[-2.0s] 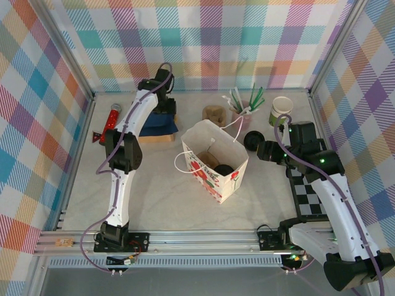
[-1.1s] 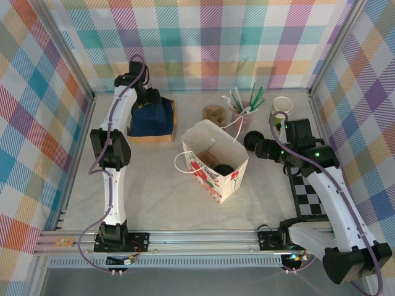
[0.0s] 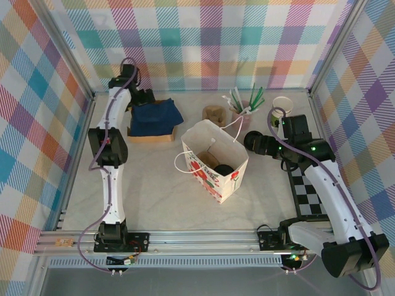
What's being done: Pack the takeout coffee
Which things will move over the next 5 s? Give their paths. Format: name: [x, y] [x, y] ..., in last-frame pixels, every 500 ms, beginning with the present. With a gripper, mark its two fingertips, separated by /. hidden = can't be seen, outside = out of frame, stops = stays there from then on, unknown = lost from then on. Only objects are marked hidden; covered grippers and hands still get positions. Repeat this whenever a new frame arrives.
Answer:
dark blue napkin: [156, 118] [156, 118] [156, 118] [156, 118] [156, 118] [156, 118] [154, 117] [150, 115] [150, 110] [150, 103] [153, 104]
robot's left gripper: [131, 107]/[150, 101] [130, 104]/[145, 98] [133, 102]/[145, 97] [133, 102]/[144, 99] [132, 104]/[141, 101] [135, 104]/[138, 104] [135, 105]/[135, 105] [132, 94]/[132, 94] [135, 89]/[135, 89] [137, 75]/[137, 75] [139, 73]/[139, 73]

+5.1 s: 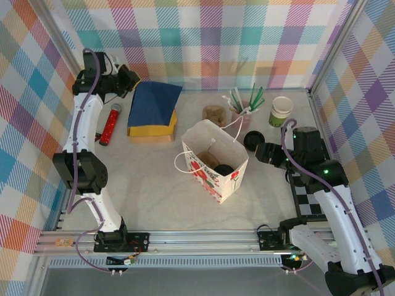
dark blue napkin: [153, 104] [151, 113] [160, 128] stops
robot's left gripper: [139, 80]/[139, 79] [138, 96]/[138, 96] [153, 109]/[165, 105] [146, 104]/[163, 102] [143, 125]/[157, 123] [149, 125]/[156, 123] [151, 125]/[154, 125] [145, 126]/[159, 123] [147, 126]/[159, 124] [153, 126]/[158, 125] [143, 121]/[156, 120]

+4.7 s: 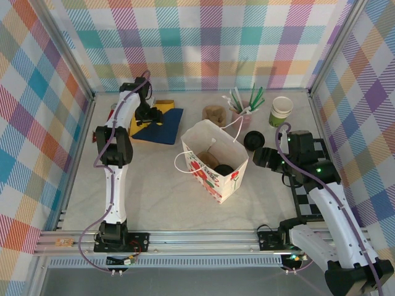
dark blue napkin: [162, 128] [162, 128] [162, 128] [164, 127] [167, 127] [165, 125] [161, 115] [158, 101] [170, 98] [185, 96] [195, 117]
robot's left gripper: [147, 126]/[159, 124] [143, 121]/[156, 120] [145, 125]/[158, 123] [151, 127]/[159, 125] [155, 128]/[156, 128] [154, 123]/[154, 123] [151, 108]/[152, 108] [151, 91]/[152, 91] [161, 80]/[161, 80] [180, 85]/[181, 85] [193, 108]/[193, 108]

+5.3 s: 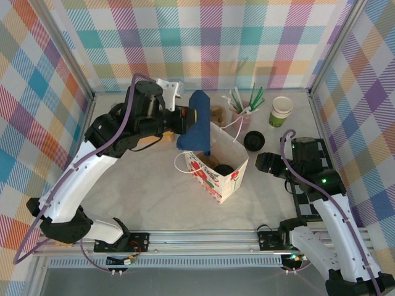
dark blue napkin: [196, 124] [196, 134] [203, 136] [211, 138] [216, 139] [214, 137] [211, 135] [210, 136] [210, 136] [208, 136] [206, 136]
robot's left gripper: [195, 114]/[195, 114] [197, 123]/[197, 123] [202, 126]/[202, 126] [216, 133]/[216, 133] [221, 136]/[221, 136] [210, 134]/[211, 133] [205, 132]/[206, 132] [197, 131]/[209, 129] [195, 111]/[210, 109] [168, 123]/[183, 120] [180, 148]/[192, 146]
robot's right gripper: [258, 160]/[272, 163] [259, 160]/[273, 163] [258, 161]/[272, 165] [258, 162]/[271, 166] [259, 163]/[272, 167] [259, 163]/[272, 167] [257, 163]/[271, 167] [261, 155]/[274, 157] [246, 145]/[256, 143] [214, 145]/[224, 143] [211, 145]/[218, 145]

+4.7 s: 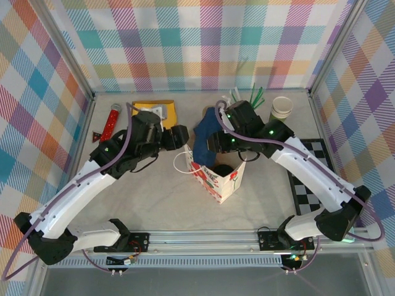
dark blue napkin: [207, 136] [206, 136] [205, 135] [205, 136] [206, 139] [206, 142] [205, 145] [205, 147] stops
robot's left gripper: [171, 134]/[185, 131] [182, 150]/[192, 149] [186, 150]/[191, 149] [187, 150]/[190, 149] [189, 149]/[190, 149] [190, 148]/[190, 148] [190, 148]/[191, 148] [190, 148]/[190, 148] [188, 148]/[192, 147] [176, 138]/[190, 136] [162, 130]/[181, 130]
robot's right gripper: [211, 144]/[219, 142] [211, 150]/[218, 149] [209, 147]/[216, 146] [212, 137]/[224, 135] [202, 132]/[214, 130] [201, 144]/[210, 143] [194, 146]/[207, 144] [199, 130]/[215, 128] [199, 128]/[214, 126] [203, 134]/[219, 131] [209, 136]/[227, 132]

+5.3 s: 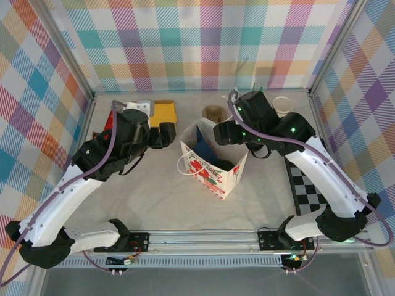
robot's left gripper: [150, 126]/[170, 126] [127, 127]/[150, 126] [121, 132]/[144, 130] [119, 145]/[139, 142] [118, 145]/[144, 141] [117, 149]/[142, 145] [117, 152]/[142, 149] [114, 159]/[138, 155] [114, 164]/[138, 159] [107, 164]/[131, 157] [103, 165]/[126, 156]
robot's right gripper: [219, 132]/[239, 127] [253, 129]/[276, 129] [265, 135]/[288, 138] [268, 143]/[290, 145] [264, 151]/[289, 152] [262, 158]/[286, 157] [263, 162]/[286, 162] [263, 165]/[286, 165] [265, 166]/[287, 167] [266, 160]/[289, 161] [266, 158]/[289, 158]

